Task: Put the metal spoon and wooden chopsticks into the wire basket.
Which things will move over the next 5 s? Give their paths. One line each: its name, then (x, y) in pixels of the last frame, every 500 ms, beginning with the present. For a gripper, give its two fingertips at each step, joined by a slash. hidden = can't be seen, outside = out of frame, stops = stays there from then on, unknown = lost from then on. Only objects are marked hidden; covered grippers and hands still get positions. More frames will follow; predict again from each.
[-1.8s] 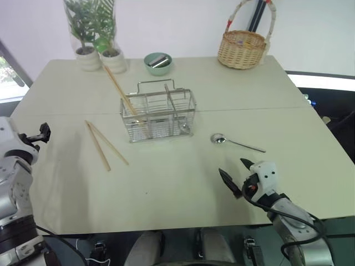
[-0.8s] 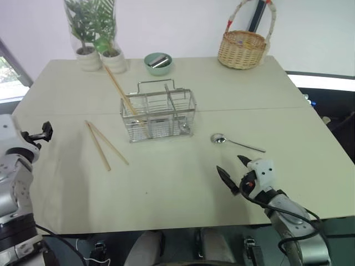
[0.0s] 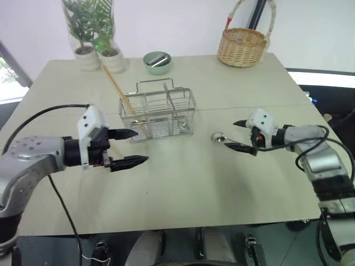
metal spoon: (237, 144) (237, 144) (232, 137) (236, 115) (208, 76) (173, 53) (166, 80) (172, 109) (176, 109) (179, 108) (179, 108)
wooden chopstick: (98, 146) (95, 147) (92, 149) (92, 149) (92, 149) (90, 149) (89, 150) (89, 150) (91, 149) (94, 147) (94, 146)
wooden chopstick: (108, 143) (106, 144) (103, 145) (103, 145) (103, 145) (101, 146) (100, 146) (100, 146) (102, 145) (104, 143) (105, 143)
left gripper: (149, 158)/(139, 134) (163, 162)/(156, 137) (164, 161)/(157, 135) (162, 151)/(153, 126) (155, 132)/(143, 110) (148, 120)/(133, 100) (144, 116)/(127, 96) (125, 94)/(103, 81) (85, 95)/(59, 93) (81, 124)/(57, 125) (95, 135)/(72, 137)
right gripper: (224, 144)/(233, 124) (228, 146)/(236, 131) (226, 137)/(229, 134) (231, 114)/(233, 111) (203, 74)/(208, 73) (168, 50)/(174, 49) (162, 53)/(174, 51) (187, 58)/(203, 48) (216, 121)/(221, 101) (214, 163)/(217, 143) (209, 161)/(215, 143)

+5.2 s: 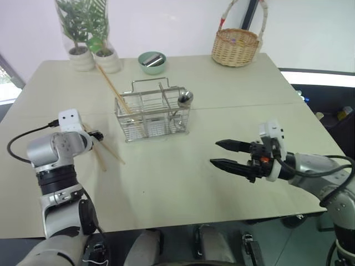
wooden chopstick: (105, 143) (97, 147) (97, 147) (97, 147) (97, 147) (97, 147) (97, 147) (97, 147) (103, 144) (110, 141) (112, 141)
left gripper: (100, 136)/(76, 139) (93, 136)/(82, 139) (95, 125)/(72, 129) (91, 129)/(73, 132) (91, 134)/(78, 136) (90, 135)/(80, 137) (89, 133)/(80, 136) (88, 134)/(80, 136) (88, 134)/(81, 136) stops
right gripper: (209, 160)/(215, 143) (211, 158)/(218, 142) (210, 158)/(217, 142) (210, 159)/(217, 143) (210, 159)/(217, 144) (210, 158)/(217, 144) (210, 155)/(219, 141) (210, 150)/(219, 138) stops

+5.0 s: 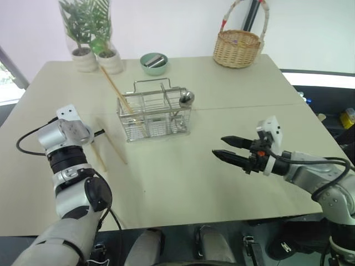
wooden chopstick: (93, 147) (85, 92) (85, 51) (112, 61) (132, 74) (131, 84) (129, 92) (132, 91) (130, 91) (131, 92) (133, 92)
left gripper: (89, 134)/(84, 135) (74, 69)/(70, 70) (71, 17)/(66, 16) (106, 39)/(102, 38) (134, 61)/(129, 60) (123, 30)/(102, 29) outside (42, 25)/(6, 26) (97, 104)/(58, 98) (106, 117)/(79, 119) (103, 122)/(88, 125)
right gripper: (212, 151)/(221, 139) (212, 156)/(220, 141) (211, 156)/(218, 138) (211, 146)/(219, 128) (211, 136)/(220, 119) (208, 134)/(217, 118) (206, 132)/(215, 117) (205, 135)/(214, 119) (206, 152)/(211, 134) (205, 153)/(210, 134) (203, 155)/(208, 136)

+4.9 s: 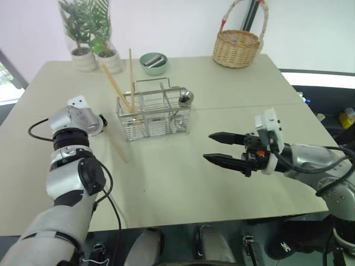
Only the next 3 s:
wooden chopstick: (112, 140) (106, 142) (89, 125) (63, 73) (108, 32) (140, 62) (148, 95)
left gripper: (104, 121)/(86, 125) (99, 125)/(94, 127) (77, 105)/(73, 106) (47, 48)/(42, 48) (93, 1)/(88, 1) (141, 35)/(137, 34) (154, 41)/(125, 38)
right gripper: (203, 155)/(209, 136) (202, 154)/(208, 135) (202, 153)/(208, 134) (205, 152)/(211, 133) (206, 147)/(212, 129) (207, 145)/(215, 128) (209, 142)/(217, 125)

